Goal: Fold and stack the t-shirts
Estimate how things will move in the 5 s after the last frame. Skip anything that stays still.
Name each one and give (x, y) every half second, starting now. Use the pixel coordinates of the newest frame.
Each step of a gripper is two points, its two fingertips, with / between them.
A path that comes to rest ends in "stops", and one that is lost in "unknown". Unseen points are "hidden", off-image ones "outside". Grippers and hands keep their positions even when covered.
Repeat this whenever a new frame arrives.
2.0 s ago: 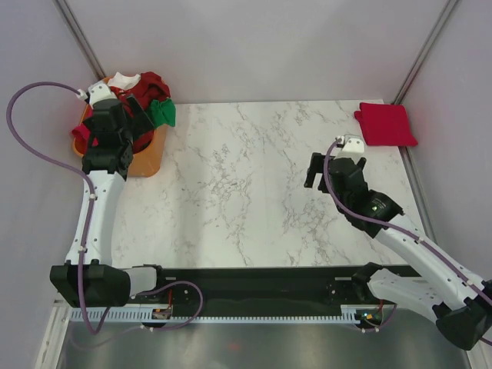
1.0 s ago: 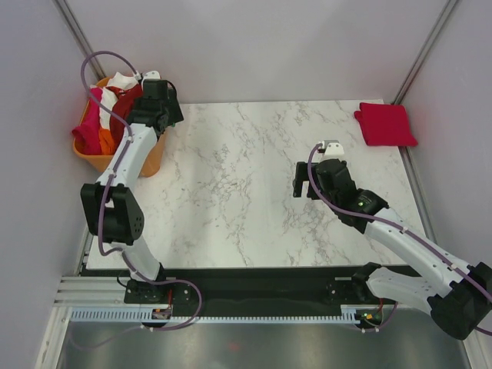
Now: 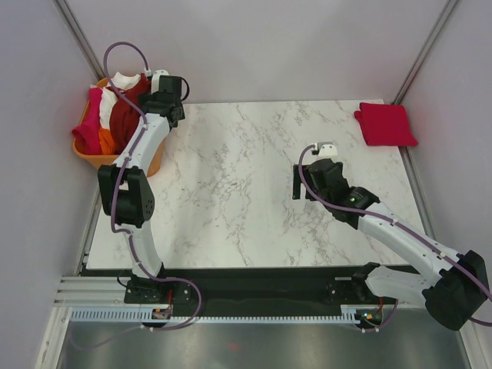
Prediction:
green t-shirt: hidden hidden hidden hidden (140, 101) (155, 96) (204, 121) (260, 203) (271, 218) stops
dark red t-shirt: (137, 106) (137, 106) (137, 106) (136, 107) (133, 111) (127, 117) (121, 121) stops
robot's left gripper: (148, 120)/(170, 115) (147, 112)/(170, 108) (149, 119)/(165, 116) (158, 107)/(158, 107) (99, 11)/(99, 11) outside outside (268, 162)/(291, 163) (205, 178)/(228, 175) (208, 200)/(226, 198) (216, 200)/(232, 199)
robot's right gripper: (294, 186)/(321, 184) (294, 187)/(320, 185) (294, 187)/(320, 185) (294, 188)/(320, 186) (292, 192)/(318, 189) (296, 187)/(323, 186) (327, 157)/(357, 164) (366, 128)/(398, 143) (313, 158)/(341, 162) (310, 171)/(338, 173) (309, 171)/(337, 174)

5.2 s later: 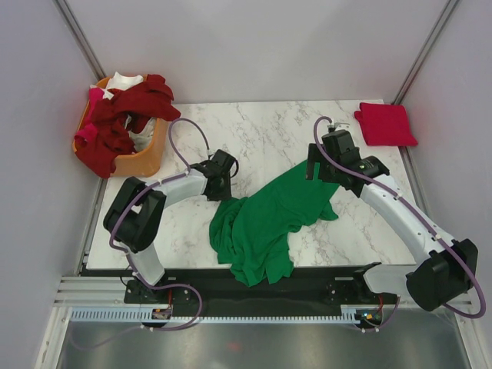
green t-shirt: (271, 218) (264, 209) (245, 181) (248, 196) (248, 196) (248, 195) (256, 173) (263, 165) (268, 189) (273, 194) (273, 194)
robot's left gripper: (219, 199)/(227, 199) (221, 192)/(221, 192) (183, 126)/(183, 126) (194, 178)/(194, 178) (193, 177)/(193, 177) (193, 177)/(193, 177) (188, 131)/(188, 131) (166, 121)/(166, 121) (182, 163)/(182, 163) (186, 184)/(186, 184) (189, 183)/(189, 183)
robot's right gripper: (310, 172)/(337, 174) (304, 170)/(330, 171) (300, 151)/(325, 154) (294, 156)/(318, 158) (302, 172)/(324, 174) (313, 169)/(314, 169) (317, 127)/(317, 127) (358, 171)/(358, 171) (340, 186)/(354, 192) (299, 159)/(323, 165) (278, 141)/(297, 143)

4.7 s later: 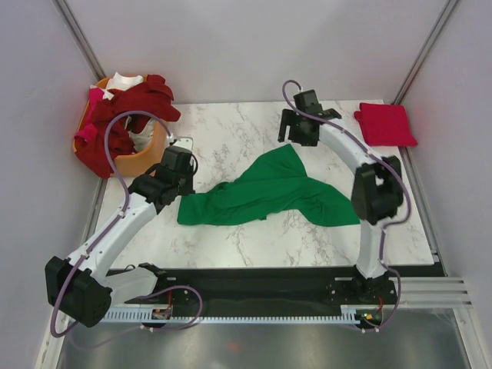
green t-shirt: (273, 194) (273, 194) (273, 194) (271, 166) (266, 152) (277, 219) (271, 182) (270, 184) stops
robot's left gripper: (187, 184)/(187, 184) (189, 183)/(189, 183) (189, 183)/(189, 183) (185, 172)/(185, 172) (122, 146)/(122, 146) (119, 137)/(119, 137) (204, 64)/(214, 68) (187, 102)/(211, 105) (188, 169)/(212, 168) (199, 254)/(220, 249) (213, 274)/(228, 269)
robot's right gripper: (281, 140)/(302, 143) (279, 141)/(296, 143) (288, 146)/(288, 147) (295, 130)/(295, 130) (421, 117)/(421, 117) (416, 118)/(416, 118) (355, 103)/(359, 104) (336, 115)/(360, 123) (328, 166)/(352, 174) (338, 162)/(362, 173) (355, 169)/(378, 184)

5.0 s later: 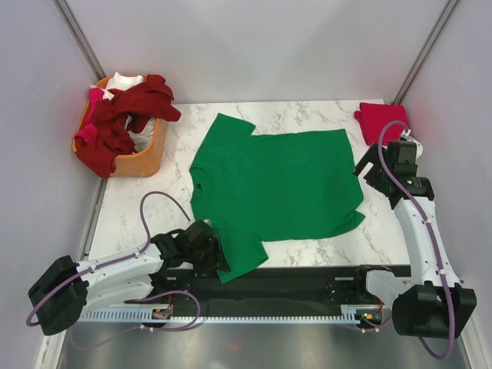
green t-shirt: (269, 188) (269, 188) (269, 188) (269, 188) (270, 185) (270, 184) (273, 167) stops
robot's left gripper: (217, 274)/(230, 269) (230, 264)/(230, 264) (231, 259)/(231, 259) (231, 259)/(231, 259) (230, 248)/(230, 248) (221, 239)/(221, 239) (218, 185)/(218, 185) (219, 165)/(219, 165) (203, 151)/(222, 144) (191, 168)/(209, 162) (202, 197)/(212, 193)
robot's right gripper: (356, 170)/(379, 185) (362, 204)/(378, 223) (357, 218)/(366, 229) (359, 216)/(361, 218) (364, 206)/(364, 206) (363, 210)/(363, 210) (367, 168)/(367, 168) (359, 159)/(359, 159) (346, 152)/(361, 169) (315, 144)/(336, 155) (248, 173)/(254, 174)

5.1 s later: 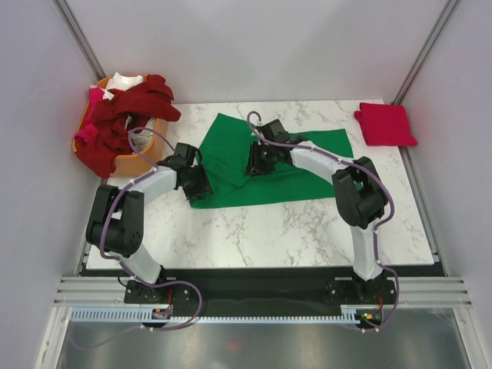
green t-shirt: (270, 165) (270, 165) (270, 165) (270, 165) (270, 165) (270, 165) (269, 165) (264, 169) (262, 171) (264, 173) (272, 185)
robot's left gripper: (202, 197)/(212, 193) (202, 199)/(211, 194) (202, 199)/(211, 195) (202, 199)/(210, 195) (202, 199)/(209, 196) (202, 199)/(209, 196) (201, 200)/(208, 197) (192, 209)/(200, 205) (189, 212)/(198, 208) (190, 213)/(198, 209) (192, 226)/(200, 221)
robot's right gripper: (246, 174)/(252, 174) (234, 183)/(245, 184) (235, 187)/(247, 188) (233, 186)/(239, 187) (235, 183)/(235, 183) (245, 159)/(255, 162) (245, 155)/(264, 159) (323, 182)/(344, 192) (340, 189)/(356, 200) (350, 193)/(350, 193) (364, 207)/(364, 207)

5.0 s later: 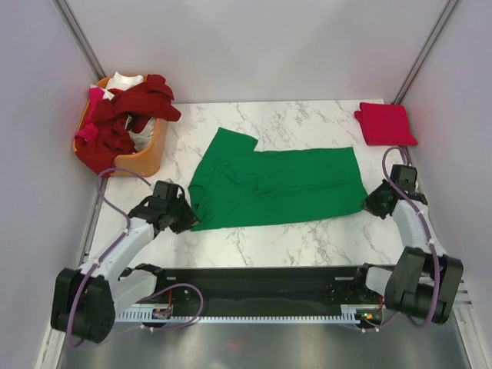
robot's left gripper: (192, 226)/(199, 221) (191, 233)/(206, 223) (211, 142)/(228, 137) (216, 124)/(230, 118) (227, 135)/(239, 127) (235, 133)/(235, 133) (234, 138)/(234, 138) (234, 131)/(234, 131) (234, 133)/(234, 133) (233, 132)/(233, 132) (228, 135)/(228, 135)
robot's right gripper: (363, 207)/(363, 207) (358, 209)/(375, 230) (355, 161)/(371, 179) (341, 167)/(358, 183) (338, 167)/(355, 182) (334, 169)/(352, 183) (340, 162)/(359, 175) (353, 149)/(368, 159) (357, 155)/(363, 158) (358, 156)/(358, 156) (358, 151)/(358, 151)

